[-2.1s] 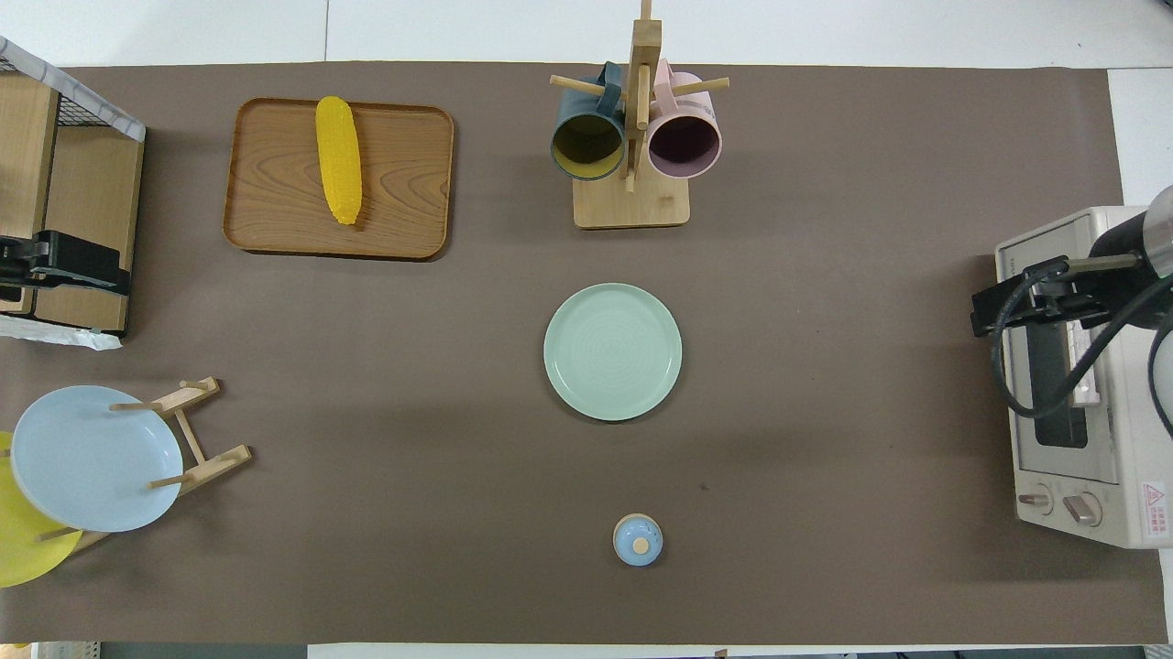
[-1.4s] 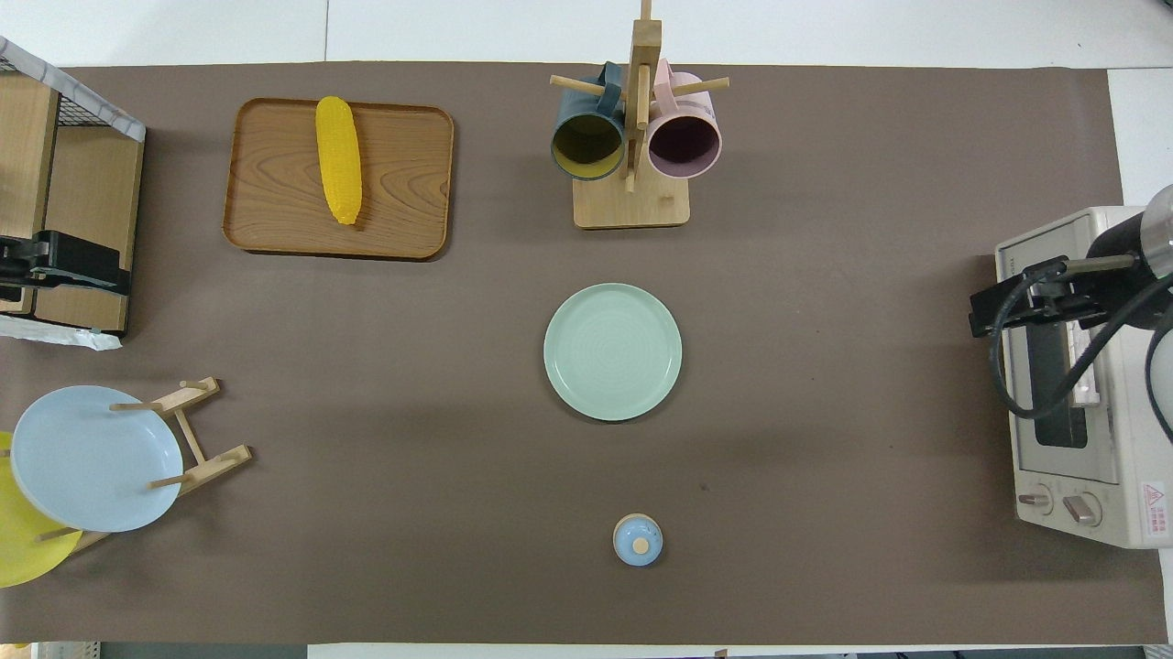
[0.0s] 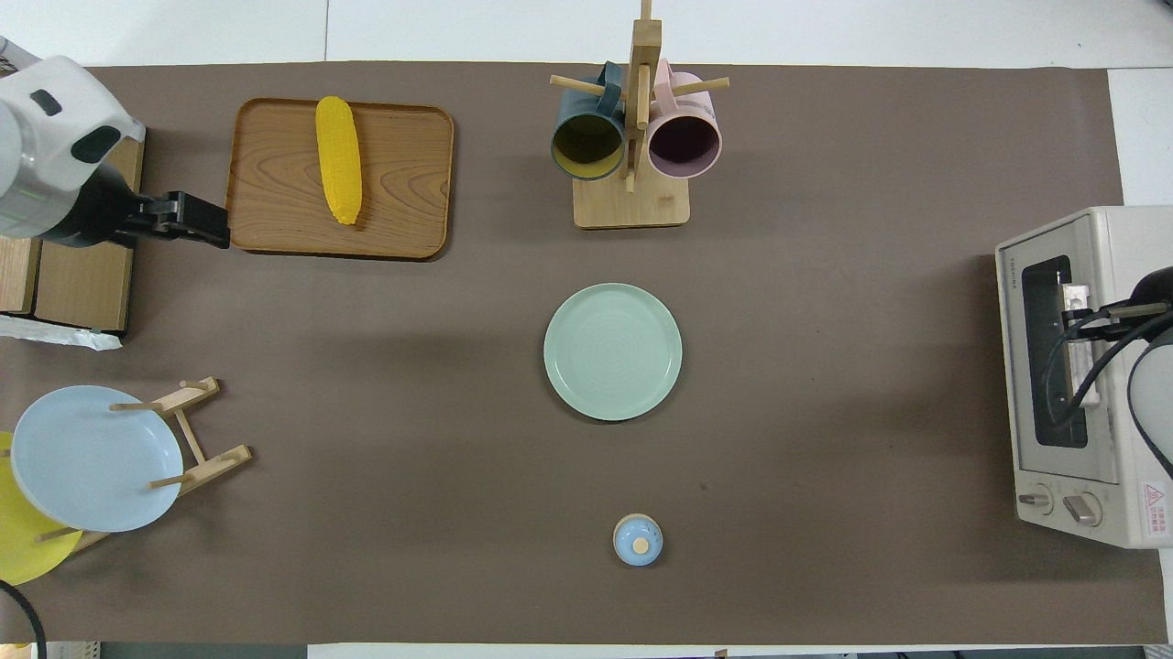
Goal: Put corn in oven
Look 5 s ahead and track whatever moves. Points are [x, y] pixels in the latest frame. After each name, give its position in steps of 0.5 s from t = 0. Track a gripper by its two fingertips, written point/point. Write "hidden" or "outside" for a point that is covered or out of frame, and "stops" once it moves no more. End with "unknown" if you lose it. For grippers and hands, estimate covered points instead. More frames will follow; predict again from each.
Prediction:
yellow corn cob: [339, 159] [339, 159] [339, 159] [339, 159] [339, 159] [340, 159] [349, 152] [429, 222] [538, 311] [623, 374] [622, 368]
oven door with glass window: [1054, 348] [1054, 348] [1054, 348] [1042, 348] [1013, 350] [985, 352] [963, 356] [953, 358] stops
robot's left gripper: [219, 234]/[132, 235] [310, 210]/[238, 210] [353, 177]/[289, 179] [342, 155]/[278, 158] [355, 146]/[294, 149] [357, 148]/[312, 150] [357, 134]/[320, 139] [434, 190]/[394, 201] [588, 309]/[547, 315] [637, 346]/[598, 350] [636, 344]/[596, 348]
robot's right gripper: [1077, 331]/[1076, 332] [1094, 332]/[1093, 333] [1094, 335]/[1093, 335] [1091, 337]/[1090, 338] [1028, 336]/[1027, 337] [932, 333]/[931, 333] [892, 336]/[891, 336] [878, 339]/[878, 339] [851, 341]/[851, 341] [838, 334]/[837, 334] [856, 326]/[846, 328]

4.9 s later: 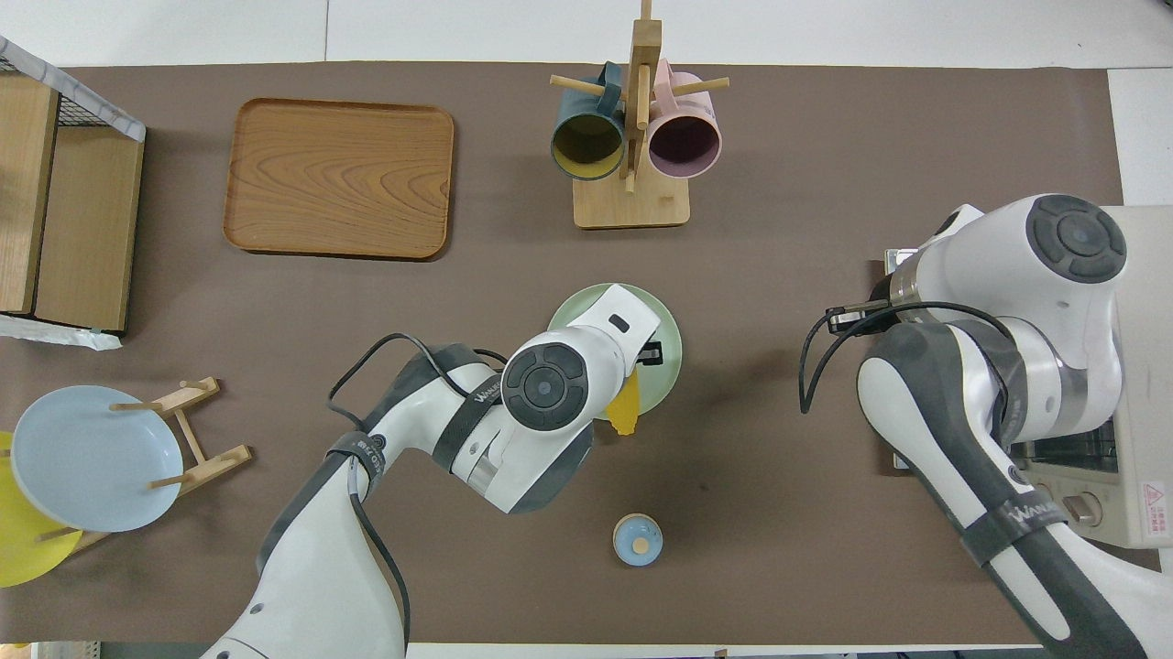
yellow corn cob: [621, 370] [623, 357] [625, 350] [625, 350] [625, 350] [625, 355] [667, 339] [729, 335] hidden hidden hidden
light green plate: [612, 351] [612, 351] [612, 351] [612, 351] [612, 352] [612, 355] [656, 339] [728, 337] hidden hidden hidden
robot's left gripper: [635, 344]/[597, 348] [619, 326]/[552, 336] [461, 254]/[387, 272] [260, 238]/[175, 254] [232, 273]/[138, 285] [197, 291]/[97, 304] [197, 327]/[95, 336] [199, 315]/[100, 321] [197, 313]/[98, 318] [190, 311]/[89, 315] [187, 311]/[86, 315]
robot's right gripper: [855, 328]/[845, 330] [827, 323]/[794, 324] [656, 334]/[622, 333] [542, 346]/[515, 345] [557, 353]/[529, 353] [549, 360]/[545, 360] [587, 348]/[584, 348] [656, 343]/[654, 344] [844, 319]/[842, 320] [898, 360]/[895, 360] [942, 356]/[939, 356]

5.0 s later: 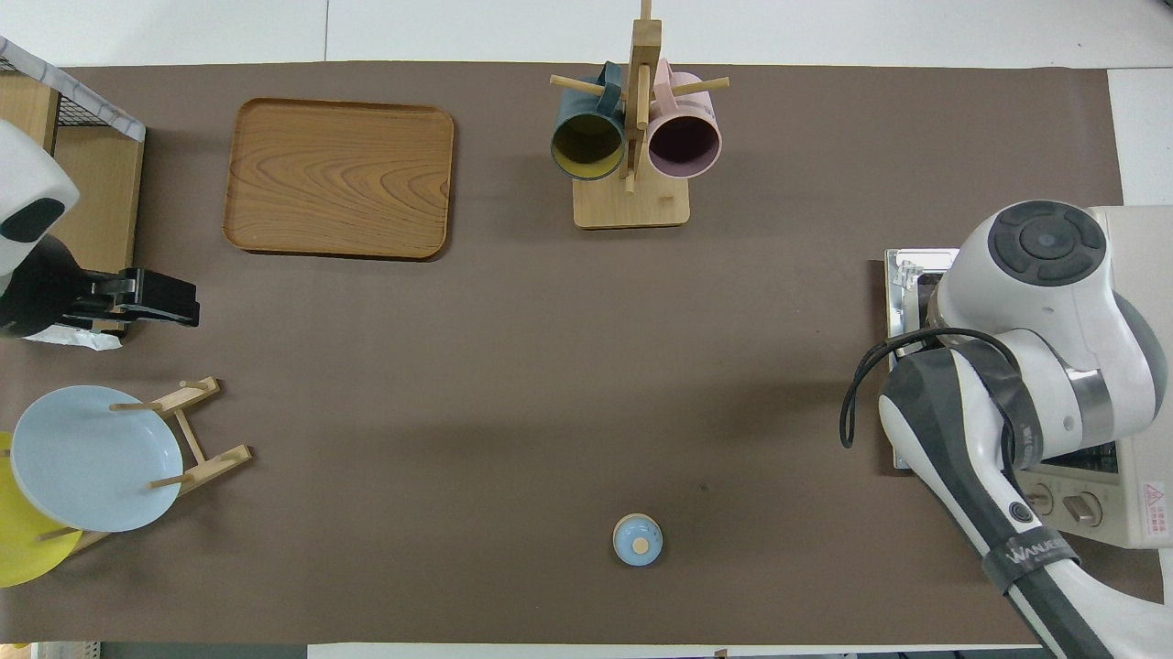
light green plate: hidden [1041, 329] [1051, 343] [1051, 348] [1050, 350] [1051, 351] [1057, 357] [1058, 357] [1058, 357] [1067, 357] hidden
oven door with glass window: [951, 359] [951, 359] [951, 359] [951, 359] [951, 359] [951, 359] [951, 359] [951, 359] [951, 359] [961, 356] [1019, 351]
robot's left gripper: [187, 311]/[86, 315] [187, 311]/[86, 315] [190, 307]/[90, 311] [205, 292]/[109, 296] [205, 280]/[109, 284] [190, 280]/[90, 284] [183, 282]/[81, 287] [180, 286]/[77, 290] stops
robot's right gripper: [942, 356]/[939, 356] [978, 351]/[976, 352] [990, 367]/[988, 368] [989, 375]/[984, 376] [991, 373]/[981, 375] [967, 363]/[957, 365] [864, 345]/[864, 345] [858, 350]/[858, 350] [879, 349]/[878, 350] [891, 348]/[890, 349] [1037, 337]/[1036, 337]

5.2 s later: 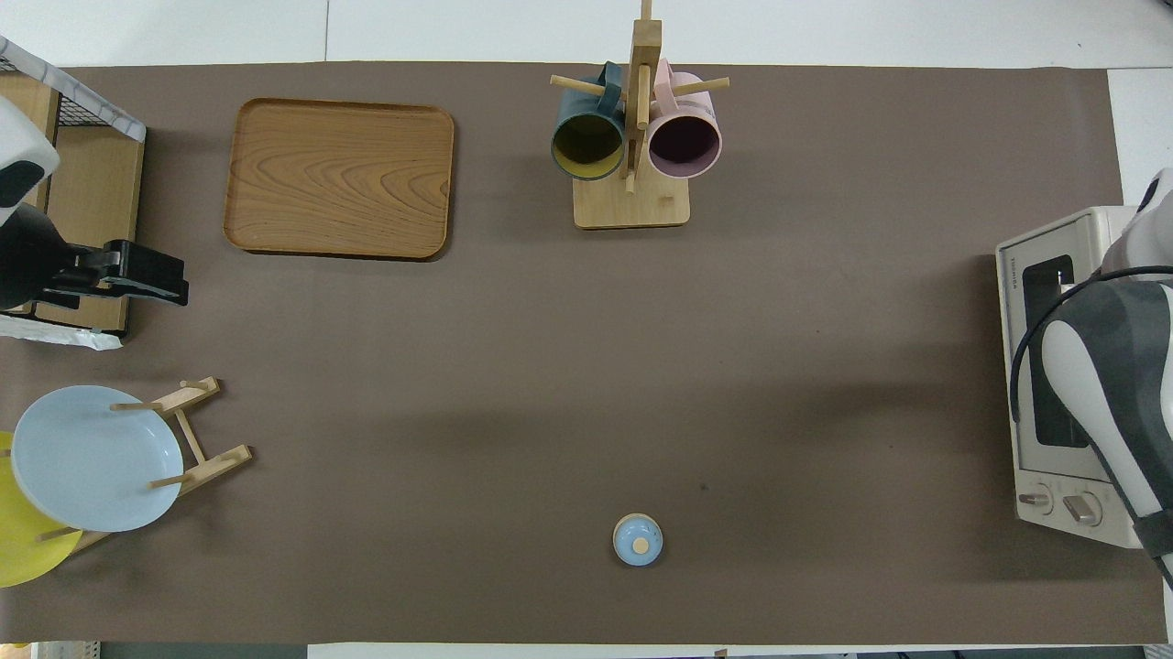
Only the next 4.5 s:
robot's right gripper: [1079, 336]/[1079, 336] [1078, 335]/[1077, 335] [1095, 311]/[1079, 315] [1101, 316]/[1042, 333] [1136, 299]/[1044, 321] [1149, 302]/[1053, 321] [1139, 303]/[1044, 322] stops

